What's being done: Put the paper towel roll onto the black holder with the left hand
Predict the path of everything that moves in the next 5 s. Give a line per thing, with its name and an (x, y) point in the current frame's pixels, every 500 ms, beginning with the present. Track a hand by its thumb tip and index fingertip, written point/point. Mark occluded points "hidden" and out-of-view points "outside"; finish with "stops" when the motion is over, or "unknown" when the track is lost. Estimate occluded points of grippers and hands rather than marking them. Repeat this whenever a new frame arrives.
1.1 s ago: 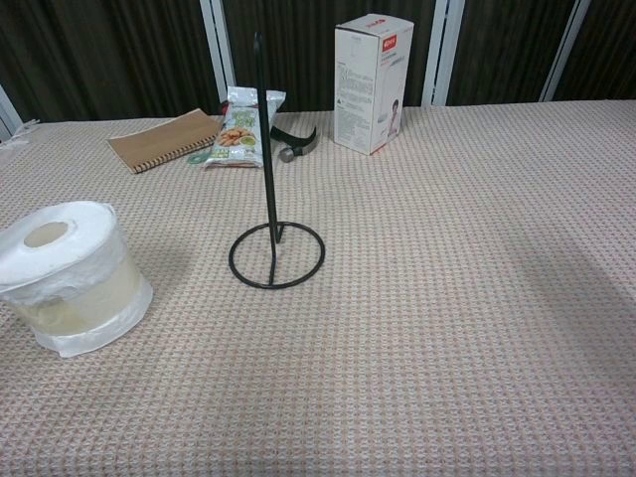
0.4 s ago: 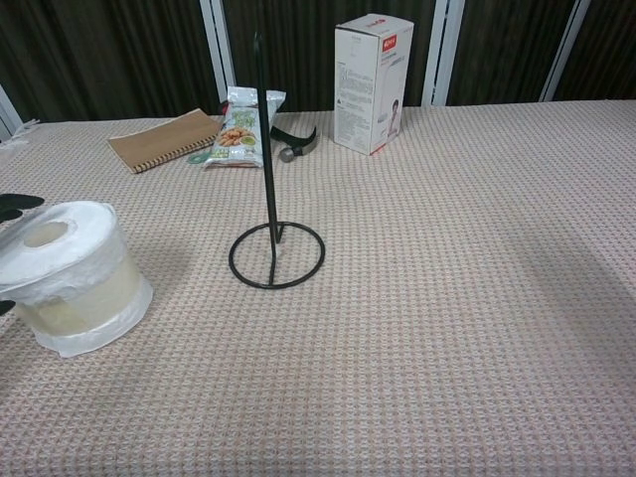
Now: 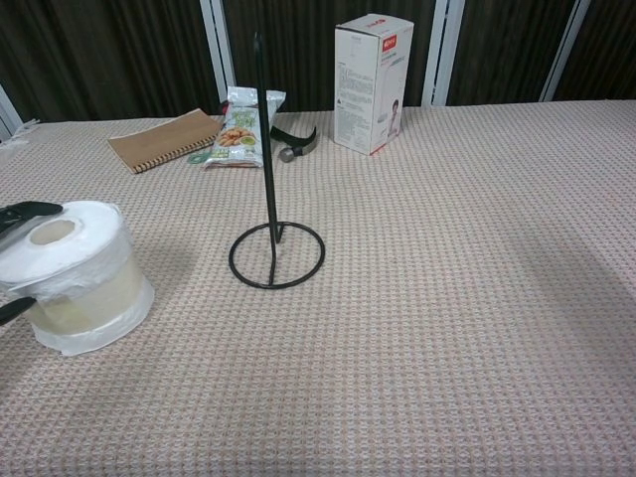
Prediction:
white paper towel roll: (75, 277) (88, 272) (82, 236) (64, 69) (115, 0) (204, 0) (241, 0) (254, 13) (255, 39) (248, 32) (259, 183)
black left robot hand: (35, 300)/(63, 208) (70, 293)/(90, 202) (66, 244)/(78, 169) outside outside (174, 0)/(189, 0) (211, 0)/(227, 0) (225, 0)/(238, 0) (232, 4)/(243, 0) (217, 1)/(234, 0) (211, 2)/(225, 0)

